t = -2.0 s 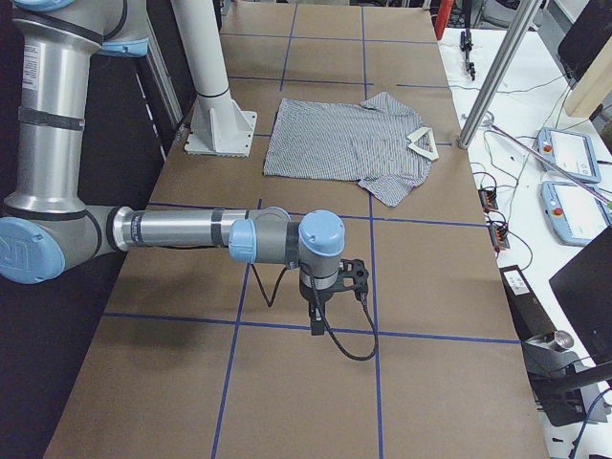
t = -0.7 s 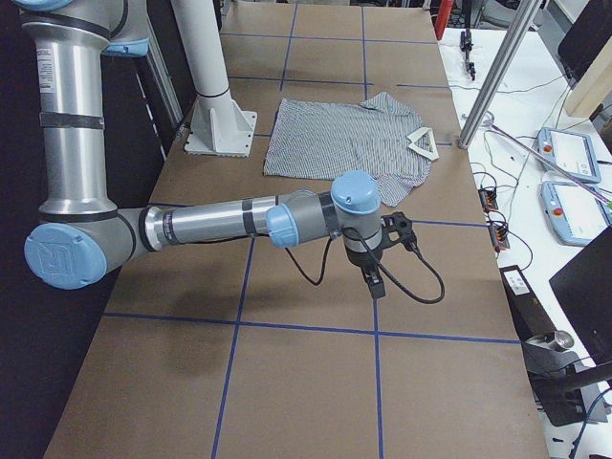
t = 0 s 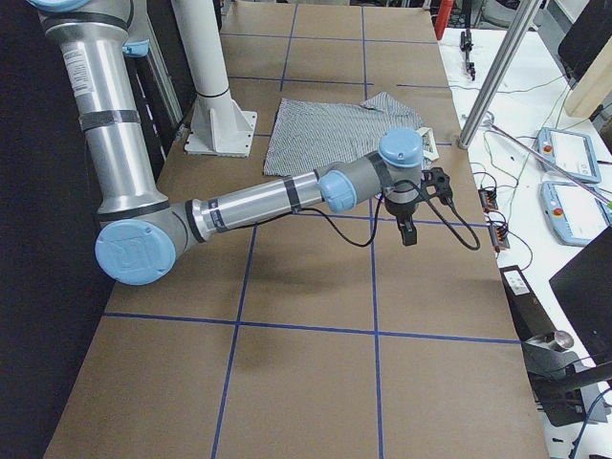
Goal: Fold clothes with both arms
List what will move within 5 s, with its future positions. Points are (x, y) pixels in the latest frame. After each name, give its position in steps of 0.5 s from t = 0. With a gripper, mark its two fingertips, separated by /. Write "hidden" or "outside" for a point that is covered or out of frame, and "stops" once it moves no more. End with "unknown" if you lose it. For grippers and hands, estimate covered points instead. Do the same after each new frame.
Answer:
robot's right gripper: (396, 216)/(407, 245) (404, 188)/(407, 211) (401, 186)/(401, 198) (396, 192)/(396, 202) (396, 199)/(396, 208) (394, 201)/(394, 210) (393, 205)/(393, 206) (394, 191)/(394, 191) (393, 154)/(393, 154) (391, 145)/(391, 145) (387, 142)/(386, 146)

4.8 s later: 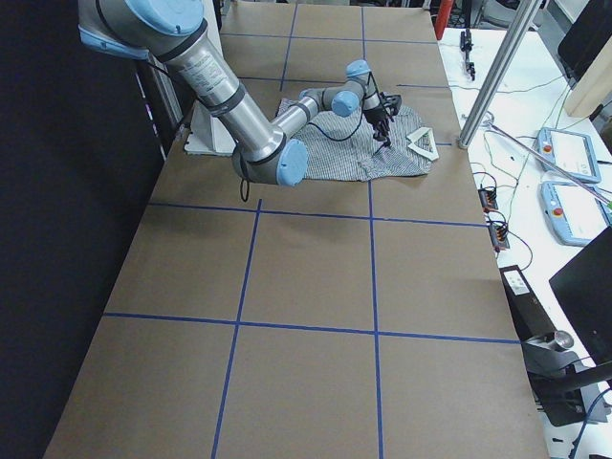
robot's left gripper: outside outside (381, 8)/(374, 15) (386, 47)/(384, 53) (393, 74)/(393, 80) (388, 86)/(387, 93) (385, 91)/(384, 97) (384, 92)/(384, 97) (384, 93)/(384, 98) (385, 95)/(384, 97) (388, 97)/(388, 97)
robot's right gripper: (387, 145)/(387, 146) (394, 135)/(393, 145) (412, 142)/(416, 160) (414, 175)/(423, 197) (412, 184)/(422, 207) stops

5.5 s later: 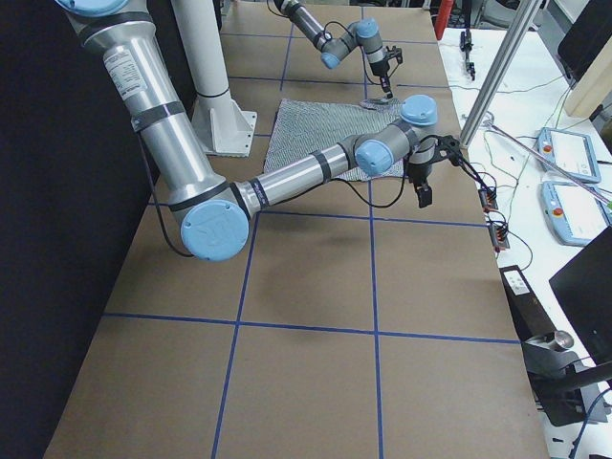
robot's left gripper: (390, 106)/(390, 106) (387, 118)/(387, 118) (384, 120)/(384, 124) (374, 103)/(372, 113) (347, 86)/(343, 94) (310, 88)/(307, 95) (289, 98)/(289, 103) stops
robot's right gripper: (413, 183)/(423, 206) (413, 182)/(423, 205) (413, 180)/(422, 203) (395, 156)/(400, 179) (337, 137)/(336, 159) (298, 141)/(293, 160) stops

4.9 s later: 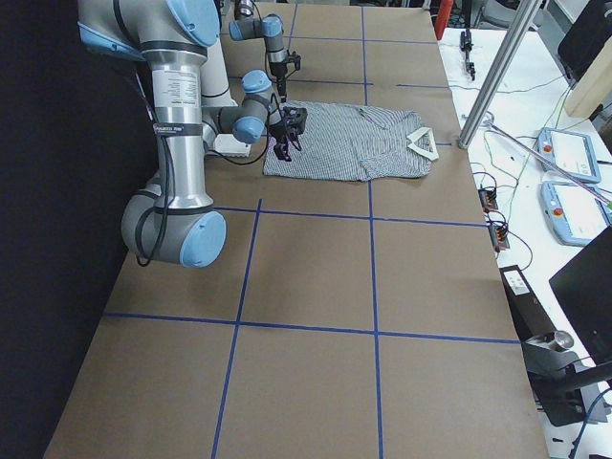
robot's left gripper: (285, 100)/(284, 104) (283, 103)/(283, 104) (283, 104)/(283, 104) (282, 105)/(282, 105) (282, 105)/(282, 105) (282, 105)/(282, 105) (282, 105)/(282, 105) (282, 105)/(282, 105) (282, 105)/(282, 105) (282, 104)/(282, 104) (274, 85)/(274, 86)
robot's right gripper: (295, 142)/(290, 161) (295, 142)/(290, 161) (290, 148)/(285, 163) (281, 161)/(276, 172) (277, 164)/(272, 174) (274, 166)/(270, 176) (272, 169)/(269, 176) (272, 169)/(269, 176) (271, 170)/(269, 175) (271, 171)/(271, 171) (270, 161)/(270, 161)

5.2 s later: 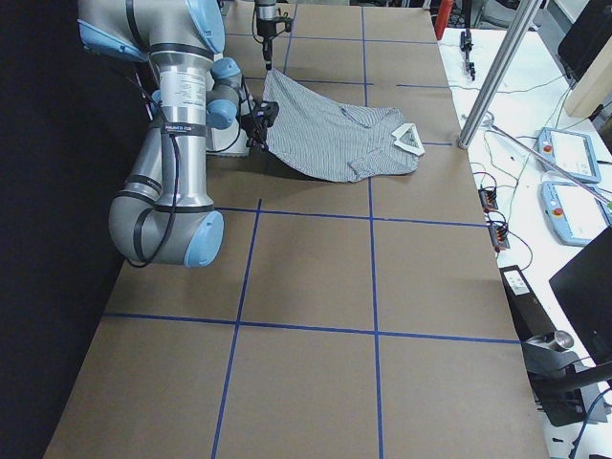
striped polo shirt: (335, 135) (331, 132) (343, 138) (346, 139) (348, 141) stops
robot's left gripper: (269, 69)/(269, 69) (273, 51)/(273, 51) (324, 55)/(324, 55) (360, 70)/(360, 70) (374, 87)/(374, 87) (375, 94)/(375, 94) (372, 93)/(372, 96) (360, 81)/(358, 91) (326, 93)/(325, 100) (316, 103)/(316, 107) (315, 104)/(315, 108)
robot's right gripper: (265, 148)/(265, 148) (266, 122)/(266, 122) (323, 125)/(323, 126) (363, 140)/(363, 141) (384, 157)/(384, 157) (387, 169)/(387, 169) (389, 168)/(389, 172) (393, 160)/(394, 176) (390, 162)/(392, 181) stops

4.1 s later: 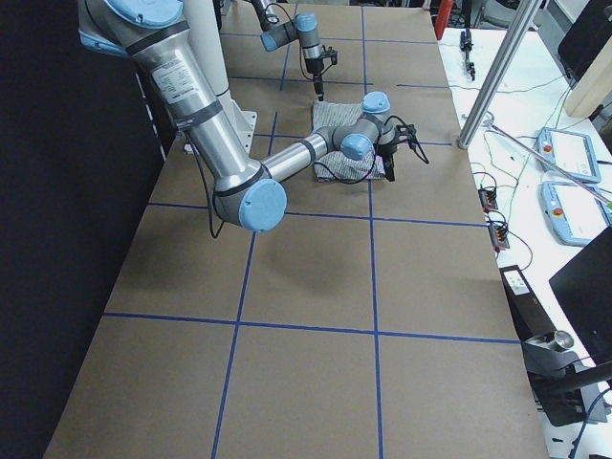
striped polo shirt: (350, 142) (350, 142) (350, 142) (350, 142) (361, 131) (374, 120) (381, 116) stops
robot's left gripper: (323, 96)/(322, 102) (316, 103)/(315, 107) (315, 104)/(315, 108) (316, 107)/(316, 107) (338, 96)/(338, 96) (386, 87)/(386, 87) (410, 81)/(410, 82) (413, 68)/(411, 78) stops
robot's right gripper: (390, 162)/(392, 181) (391, 162)/(393, 181) (391, 163)/(393, 182) (391, 163)/(393, 182) (391, 164)/(393, 183) (391, 164)/(393, 183) (391, 163)/(392, 182) (397, 144)/(393, 162) (397, 131)/(391, 143) (392, 134)/(385, 145) (390, 139)/(384, 149)

